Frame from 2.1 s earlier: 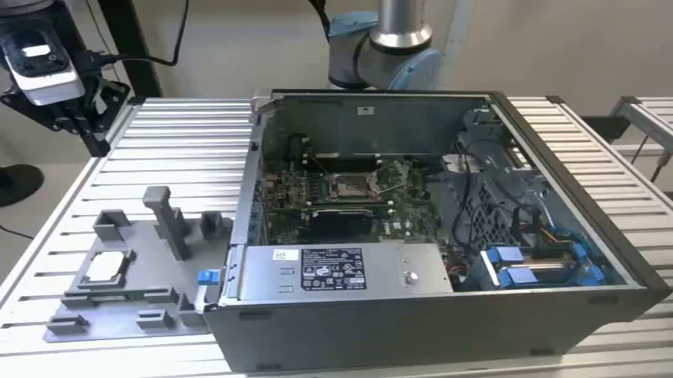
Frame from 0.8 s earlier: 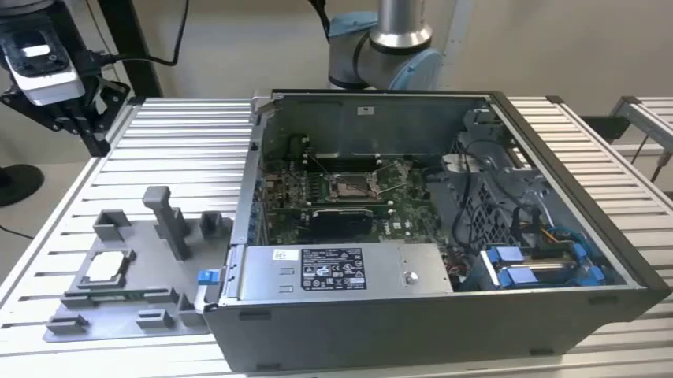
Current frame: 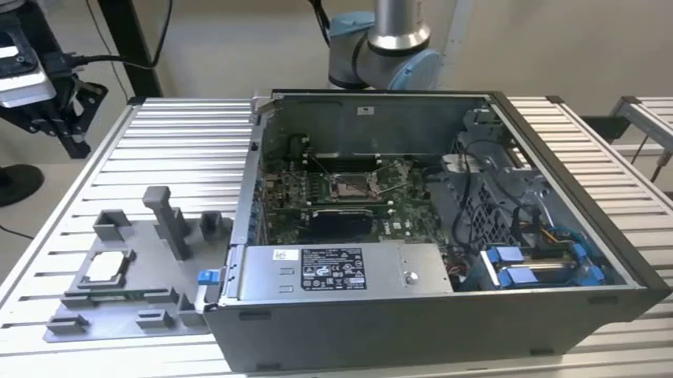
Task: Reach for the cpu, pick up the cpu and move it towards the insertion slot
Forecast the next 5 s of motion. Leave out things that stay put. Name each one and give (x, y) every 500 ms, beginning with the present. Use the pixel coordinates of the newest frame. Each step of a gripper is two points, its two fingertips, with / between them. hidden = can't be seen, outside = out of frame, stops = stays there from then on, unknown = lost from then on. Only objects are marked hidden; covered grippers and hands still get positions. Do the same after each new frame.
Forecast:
gripper: (92, 153)/(92, 153) (81, 159)/(81, 159) (75, 170)/(75, 170) (76, 175)/(76, 175) (76, 175)/(76, 175) (76, 175)/(76, 175) (108, 166)/(32, 169) (108, 166)/(32, 169) (109, 168)/(33, 171) (110, 170)/(35, 173) (112, 173)/(37, 176)

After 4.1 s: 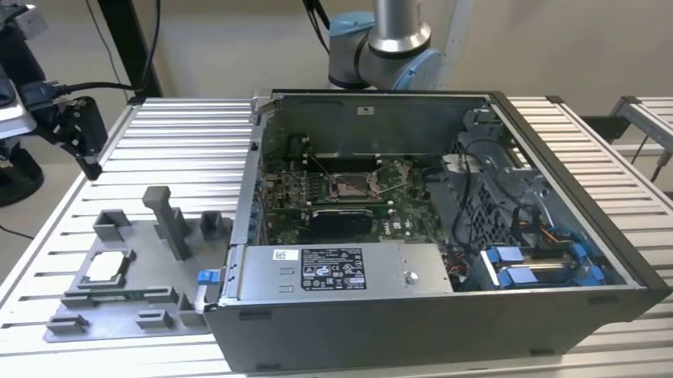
gripper: (109, 168)/(34, 171) (111, 171)/(35, 174) (112, 174)/(37, 177) (114, 176)/(40, 180) (114, 177)/(40, 180) (114, 177)/(40, 181) (116, 180)/(42, 183) (118, 185)/(46, 188) (120, 191)/(49, 194) (122, 196)/(52, 200) (124, 201)/(55, 205)

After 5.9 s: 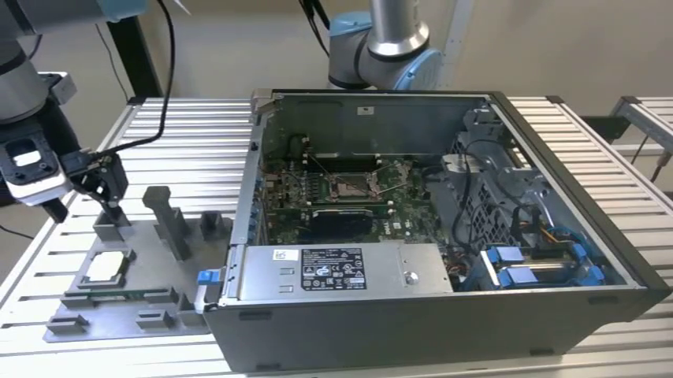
gripper: (129, 210)/(62, 213) (132, 214)/(65, 218) (134, 218)/(68, 222) (136, 222)/(71, 226) (138, 226)/(74, 229) (140, 230)/(76, 233) (141, 234)/(79, 237) (142, 238)/(80, 242) (141, 245)/(79, 249) (142, 251)/(81, 255) (142, 254)/(81, 258)

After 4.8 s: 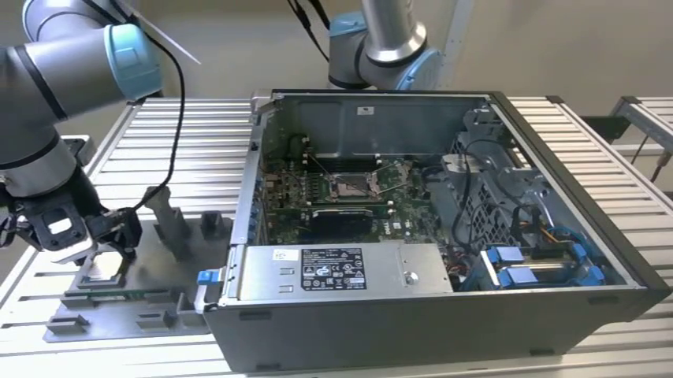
silver square CPU: (105, 267) (105, 267) (105, 267) (105, 266) (105, 266) (104, 266) (104, 266) (99, 260) (94, 254) (88, 248) (83, 242)
gripper: (143, 253)/(81, 257) (141, 256)/(80, 260) (141, 259)/(80, 263) (141, 260)/(81, 264) (141, 260)/(81, 264) (115, 267)/(115, 267) (114, 265)/(114, 265) (108, 256)/(108, 256) (104, 251)/(104, 251) (101, 247)/(101, 247) (96, 241)/(96, 241)

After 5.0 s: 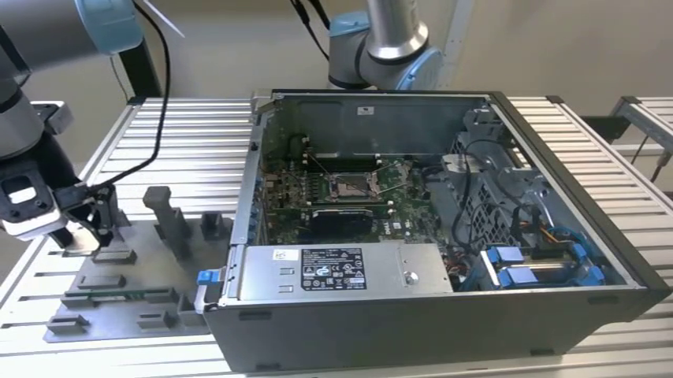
silver square CPU: (83, 242) (77, 235) (71, 227) (65, 220) (59, 213) (49, 201) (38, 188) (29, 177) (22, 168) (15, 159) (14, 158)
gripper: (96, 241)/(96, 241) (95, 239)/(95, 239) (91, 234)/(91, 234) (84, 224)/(84, 224) (75, 213)/(75, 213) (66, 200)/(66, 200) (57, 187)/(57, 187) (46, 173)/(46, 173) (35, 158)/(35, 158) stops

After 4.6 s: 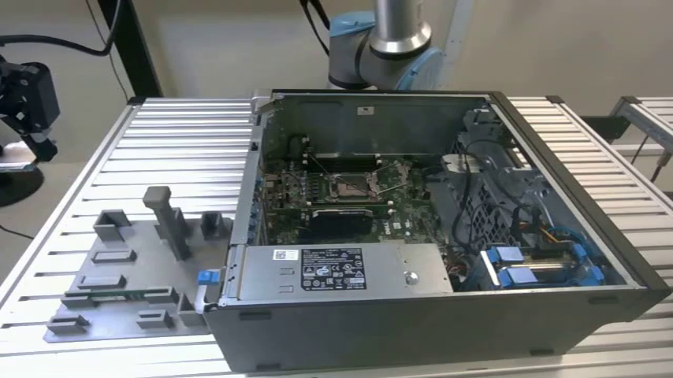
silver square CPU: (14, 158) (14, 158) (14, 158) (16, 157) (23, 156) (33, 156) (47, 156) (61, 156) (74, 155) (87, 155) (102, 154)
gripper: (34, 156)/(34, 156) (34, 156)/(34, 156) (34, 156)/(34, 156) (35, 156)/(35, 156) (41, 156)/(41, 156) (53, 156)/(53, 156) (66, 155)/(66, 155) (80, 155)/(80, 155) (93, 155)/(93, 155) (107, 155)/(107, 155) (119, 154)/(119, 154)

